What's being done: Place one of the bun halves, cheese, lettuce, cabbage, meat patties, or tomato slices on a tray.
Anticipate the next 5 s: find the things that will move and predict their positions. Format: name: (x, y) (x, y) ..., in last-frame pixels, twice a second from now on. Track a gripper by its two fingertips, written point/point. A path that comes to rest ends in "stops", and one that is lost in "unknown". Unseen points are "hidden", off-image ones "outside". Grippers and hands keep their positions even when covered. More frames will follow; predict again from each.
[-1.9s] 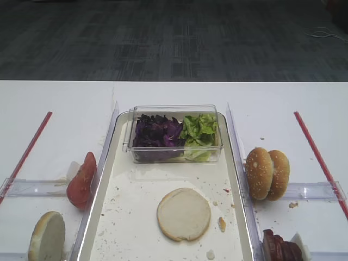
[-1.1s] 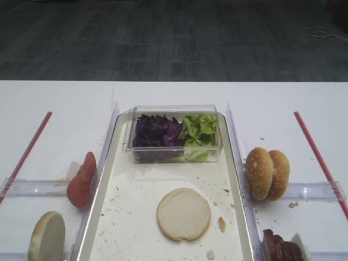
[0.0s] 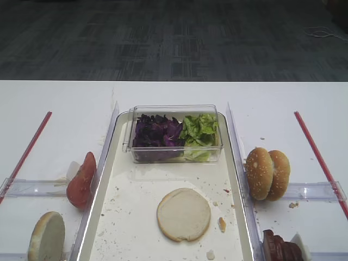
green lettuce leaf: (202, 126) (202, 126) (202, 126) (202, 126) (202, 126) (202, 127) (200, 131) (198, 107) (204, 103) (219, 128) (221, 151)
robot's right gripper: outside outside (314, 111)/(339, 110) (239, 112)/(260, 108) (194, 123)/(213, 115) (191, 131)/(208, 123) (199, 136)/(201, 135) (198, 114)/(200, 113) (208, 104)/(210, 103) (228, 119)/(230, 118) (219, 173)/(221, 172)

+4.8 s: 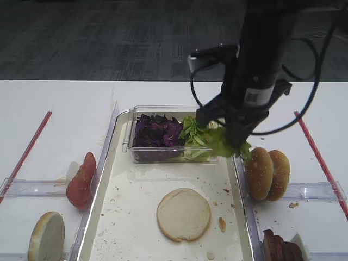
green lettuce leaf: (227, 142) (212, 164) (197, 186) (182, 207) (179, 223) stops
robot's right gripper: (232, 145)/(234, 144) (187, 189)/(189, 187) (184, 204)/(186, 202) (184, 207)/(187, 204) (172, 215)/(195, 195) (169, 212)/(195, 190) (171, 176)/(198, 153) (229, 137)/(257, 125) (336, 116)/outside outside outside

